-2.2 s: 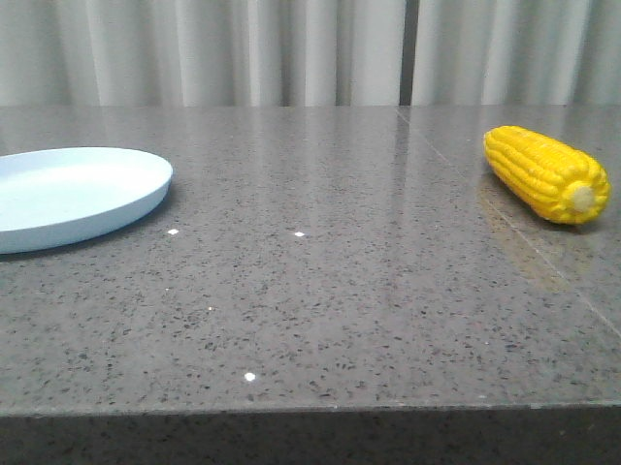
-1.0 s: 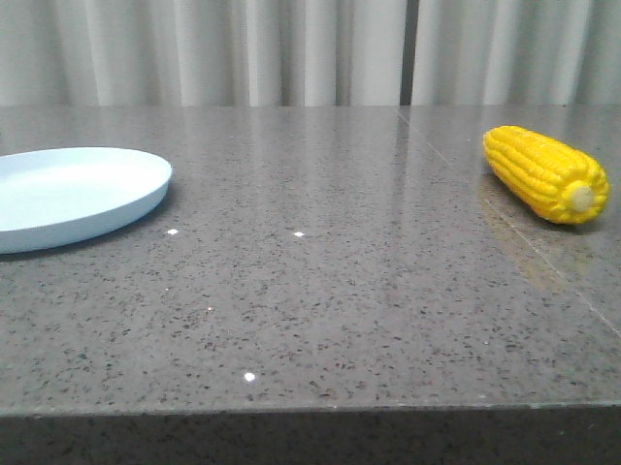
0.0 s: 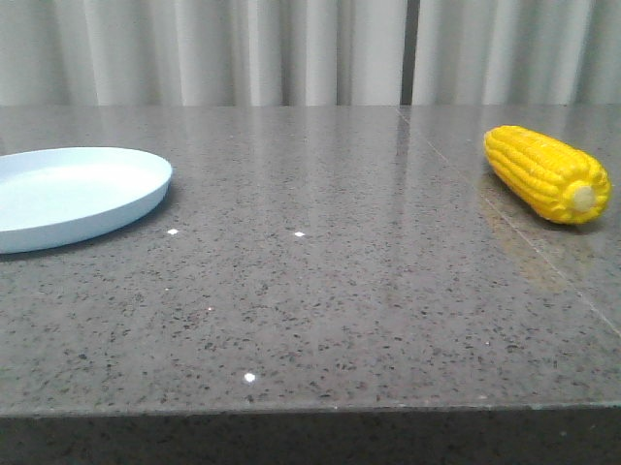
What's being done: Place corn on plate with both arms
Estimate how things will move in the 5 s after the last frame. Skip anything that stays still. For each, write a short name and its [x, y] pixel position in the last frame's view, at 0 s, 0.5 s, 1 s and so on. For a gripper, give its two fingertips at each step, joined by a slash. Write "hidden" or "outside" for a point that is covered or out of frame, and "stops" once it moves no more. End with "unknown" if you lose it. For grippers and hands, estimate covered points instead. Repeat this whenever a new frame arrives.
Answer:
light blue plate: [37, 201] [37, 201] [37, 201] [38, 201] [44, 202] [51, 203] [189, 111] [273, 173] [270, 201] stops
robot's left gripper: outside outside outside outside outside outside [92, 94]/[94, 93] [179, 151]/[180, 150] [168, 170]/[188, 160] [50, 66]/[86, 55] outside

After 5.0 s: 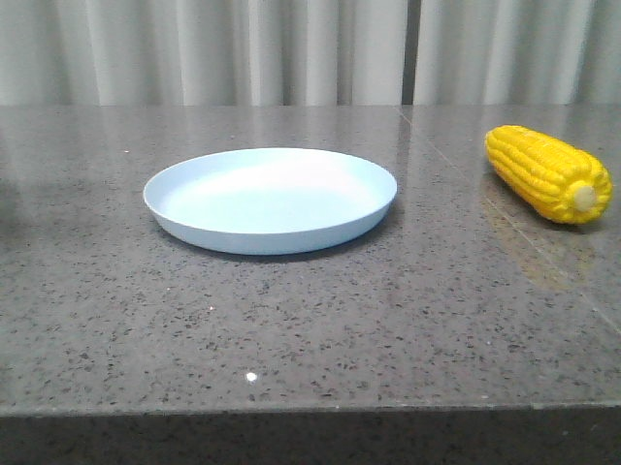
yellow corn cob: [546, 174] [546, 174] [546, 174] [546, 174] [546, 174] [546, 174] [506, 135] [467, 97] [400, 105] [312, 168] [297, 176]
robot's right gripper: outside outside outside outside outside [510, 134]/[583, 146] [505, 195]/[557, 203] [495, 123]/[545, 132] [311, 126]/[363, 131] [283, 192]/[333, 195] [264, 185]/[345, 191]

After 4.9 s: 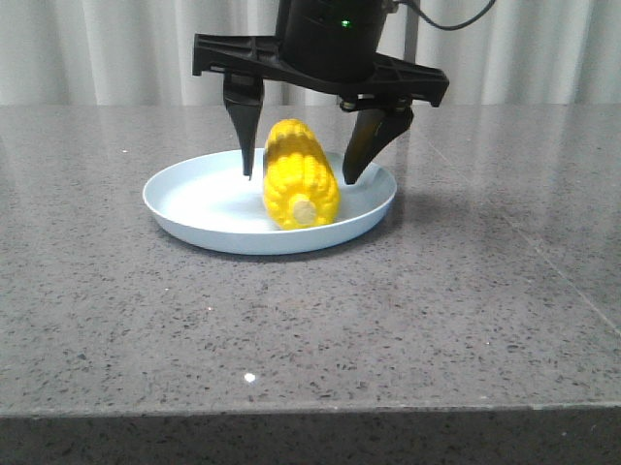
yellow corn cob: [300, 176] [287, 177] [275, 177] [269, 177] stops
robot's right gripper: [267, 193]/[342, 198] [292, 66]/[369, 81] [539, 34]/[539, 34] outside outside outside stops

